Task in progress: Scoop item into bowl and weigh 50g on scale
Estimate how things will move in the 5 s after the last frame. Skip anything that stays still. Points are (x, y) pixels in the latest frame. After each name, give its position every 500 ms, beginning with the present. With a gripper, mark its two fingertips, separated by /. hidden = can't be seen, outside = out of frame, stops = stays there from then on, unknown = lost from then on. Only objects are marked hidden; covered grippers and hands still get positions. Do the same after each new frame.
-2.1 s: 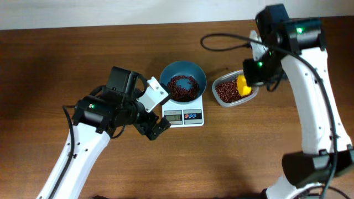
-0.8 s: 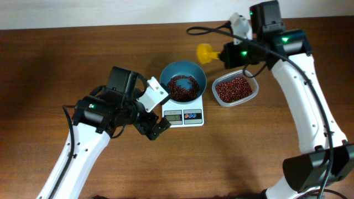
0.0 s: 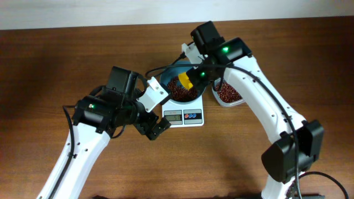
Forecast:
yellow scoop: (187, 81) (185, 81) (184, 78) (185, 78) (187, 78) (188, 78) (186, 81) (183, 83) stops
robot's right gripper: (197, 79)/(198, 79) (196, 79)/(196, 79) (194, 76)/(194, 76) (192, 77)/(192, 77) (195, 82)/(195, 82) (200, 79)/(200, 79) (196, 81)/(196, 81) (194, 82)/(194, 82) stops

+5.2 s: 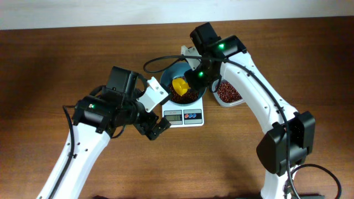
yellow scoop: (183, 86) (194, 84) (195, 82) (192, 77) (192, 73) (191, 69) (191, 70) (191, 71) stops
robot's left gripper: (152, 103)/(170, 126) (152, 103)/(170, 126) (152, 103)/(170, 126) (152, 103)/(170, 126) (152, 103)/(170, 126) (152, 103)/(170, 126) (154, 100)/(171, 123) (142, 86)/(168, 99) (150, 86)/(165, 91) (156, 83)/(167, 85) (164, 85)/(166, 85)
robot's right gripper: (194, 84)/(194, 84) (208, 79)/(208, 79) (209, 78)/(209, 78) (207, 73)/(208, 73) (207, 70)/(207, 69) (208, 67)/(208, 67) (208, 68)/(208, 68) stops

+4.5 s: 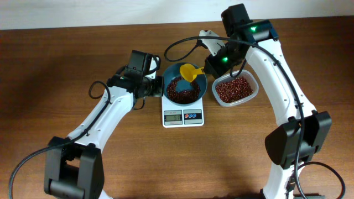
yellow scoop: (191, 72) (193, 72) (191, 75) (191, 75) (188, 74) (184, 80) (181, 89) (181, 92) (184, 87) (186, 80) (188, 77)
robot's left gripper: (156, 83)/(167, 85) (164, 85)/(166, 85) (165, 83)/(165, 83) (162, 82)/(162, 82) (162, 82)/(162, 82) (161, 82)/(161, 82) (161, 82)/(161, 82) (161, 82)/(161, 82) (161, 82)/(161, 82) (160, 79)/(161, 79) (158, 81)/(166, 80)
robot's right gripper: (207, 70)/(207, 69) (208, 70)/(208, 70) (205, 73)/(205, 73) (204, 70)/(204, 70) (200, 74)/(200, 73) (196, 85)/(196, 85) (195, 89)/(195, 88) (195, 94)/(195, 94) (203, 85)/(203, 85) (208, 78)/(208, 78) (209, 77)/(209, 77)

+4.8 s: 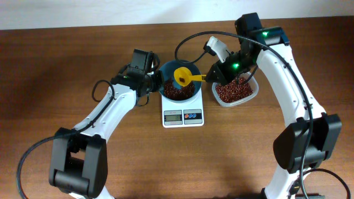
yellow scoop: (188, 77) (188, 76) (188, 76) (188, 75) (191, 77) (191, 77) (193, 70) (197, 73) (196, 79) (193, 81) (192, 83)
robot's left gripper: (158, 80)/(164, 79) (162, 81)/(164, 81) (155, 83)/(171, 82) (133, 55)/(158, 53) (135, 57)/(156, 67) stops
robot's right gripper: (209, 78)/(209, 77) (208, 77)/(209, 77) (208, 77)/(209, 77) (209, 76)/(209, 76) (211, 77)/(211, 77) (212, 77)/(212, 77) (213, 68)/(213, 67) (212, 80)/(212, 80) (210, 79)/(210, 79) (208, 83)/(209, 83) (212, 84)/(213, 84)

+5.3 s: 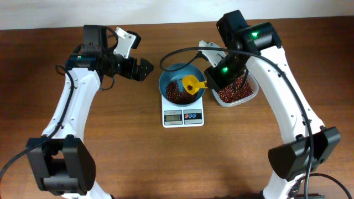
yellow scoop: (194, 85) (194, 81) (195, 74) (196, 73) (195, 74) (192, 70) (191, 67) (191, 67) (192, 66) (192, 67) (193, 70)
robot's left gripper: (136, 57)/(157, 68) (136, 57)/(157, 68) (136, 58)/(157, 68) (136, 58)/(157, 68) (136, 58)/(157, 68) (136, 60)/(156, 70) (157, 69)/(174, 81) (155, 61)/(171, 74) (155, 57)/(172, 75) stops
robot's right gripper: (210, 85)/(210, 85) (209, 82)/(209, 82) (211, 80)/(211, 79) (208, 79)/(208, 79) (210, 76)/(210, 76) (208, 71)/(208, 71) (208, 70)/(208, 70) (208, 70)/(208, 70) (209, 68)/(209, 68) (210, 70)/(210, 70) (211, 73)/(211, 73)

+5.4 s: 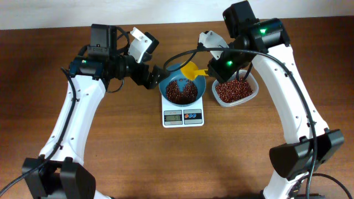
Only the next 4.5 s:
yellow scoop: (194, 71) (190, 71) (188, 70) (185, 72) (182, 75) (181, 77) (181, 77) (181, 77) (179, 78) (173, 82)
robot's left gripper: (155, 57)/(172, 75) (155, 57)/(172, 75) (155, 57)/(172, 75) (155, 57)/(172, 75) (152, 62)/(169, 79) (133, 73)/(152, 86) (142, 76)/(159, 90) (153, 83)/(162, 87) (156, 85)/(167, 88) (128, 76)/(144, 79)
robot's right gripper: (211, 73)/(211, 73) (205, 76)/(205, 76) (204, 71)/(204, 71) (199, 75)/(199, 74) (197, 73)/(198, 73) (198, 76)/(198, 76) (198, 76)/(198, 76) (197, 76)/(197, 76) (198, 76)/(198, 76) (187, 82)/(187, 82)

